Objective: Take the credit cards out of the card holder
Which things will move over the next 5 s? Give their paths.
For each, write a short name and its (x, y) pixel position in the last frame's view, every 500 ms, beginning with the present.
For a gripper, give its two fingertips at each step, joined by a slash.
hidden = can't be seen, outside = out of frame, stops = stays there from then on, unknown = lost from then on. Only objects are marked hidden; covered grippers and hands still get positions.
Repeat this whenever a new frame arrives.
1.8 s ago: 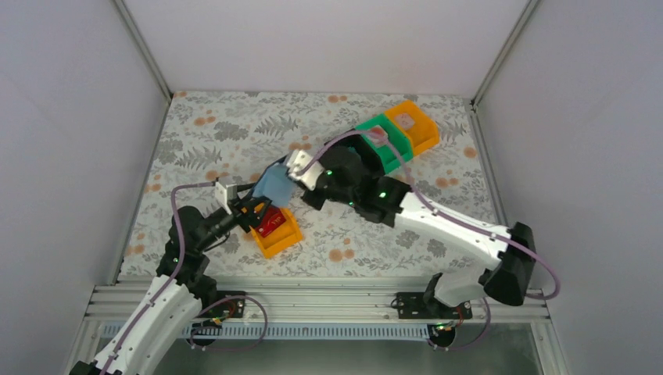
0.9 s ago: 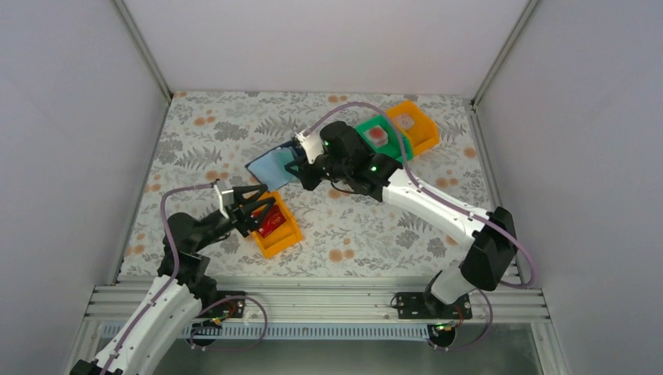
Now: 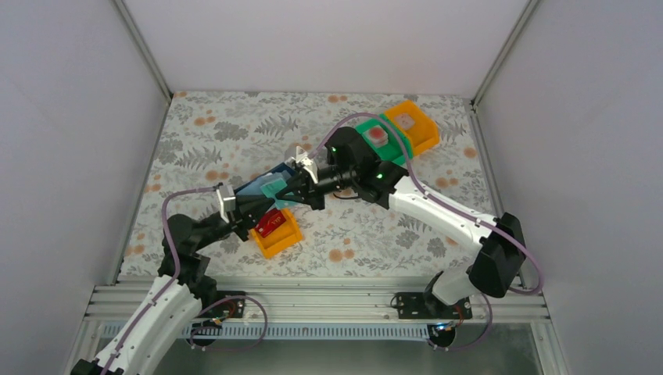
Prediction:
blue card holder: (266, 183) (266, 184) (269, 193) (281, 194) (294, 185) (321, 177) (328, 214) (336, 233) stops
teal credit card: (273, 191) (273, 190) (278, 198) (280, 200) (281, 200) (281, 200) (281, 200) (281, 200) (281, 200) (281, 202) (300, 175)
robot's right gripper: (276, 194)/(276, 194) (276, 197)/(277, 189) (284, 195)/(284, 195) (293, 194)/(293, 193) (299, 184)/(299, 183) (314, 164)/(315, 164) (327, 210)/(327, 210) (338, 195)/(357, 195) (292, 206)/(297, 179) (284, 199)/(285, 198) (294, 183)/(294, 183)

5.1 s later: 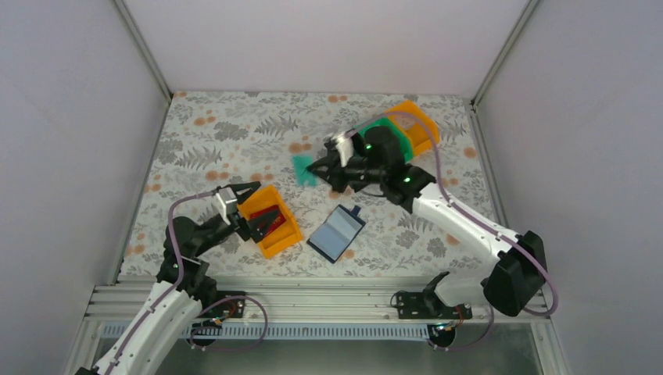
teal credit card: (304, 170) (358, 144) (352, 149) (349, 156) stops
robot's left gripper: (260, 183)/(278, 209) (249, 177)/(272, 201) (249, 178)/(272, 202) (249, 178)/(272, 202) (249, 178)/(272, 202) (249, 178)/(272, 202) (249, 179)/(272, 202) (250, 179)/(273, 203) (251, 180)/(274, 204) (258, 183)/(279, 208) (280, 197)/(293, 220)
robot's right gripper: (308, 166)/(309, 165) (371, 136)/(371, 136) (357, 142)/(357, 142) (355, 149)/(356, 149) (354, 147)/(358, 153) (345, 128)/(357, 136) (345, 185)/(373, 185) (336, 222)/(360, 217) (343, 222)/(349, 222) (344, 214)/(344, 214) (341, 205)/(342, 205)

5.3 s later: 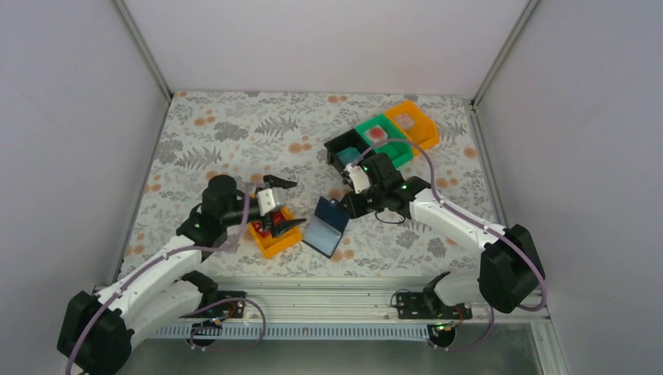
blue card holder: (326, 227) (341, 222) (363, 230) (365, 232) (364, 232) (362, 232) (359, 230) (359, 224) stops
robot's left gripper: (298, 185)/(306, 220) (317, 212)/(314, 244) (304, 195)/(313, 230) (265, 174)/(289, 199) (219, 170)/(248, 177) (219, 171)/(247, 177) (220, 171)/(248, 177) (220, 170)/(248, 177) (203, 169)/(234, 171) (195, 129)/(231, 141) (212, 121)/(243, 137)
robot's right gripper: (339, 206)/(339, 206) (357, 202)/(357, 202) (388, 218)/(389, 219) (384, 194)/(409, 205) (342, 236)/(366, 231) (346, 236)/(355, 234) (351, 223)/(351, 223) (338, 208)/(366, 209) (419, 125)/(450, 137) (447, 162)/(475, 177) (438, 163)/(466, 175)

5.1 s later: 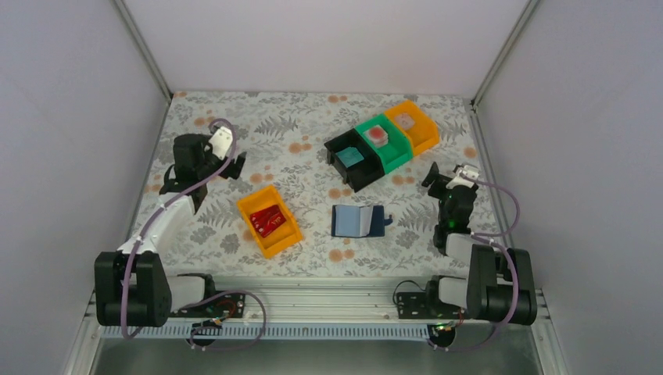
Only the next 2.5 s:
robot's left gripper: (215, 136)/(245, 151) (196, 111)/(228, 124) (206, 162)/(237, 168) (204, 153)/(237, 157) stops
robot's right gripper: (437, 163)/(465, 174) (433, 159)/(463, 168) (423, 161)/(453, 166) (415, 159)/(445, 160) stops

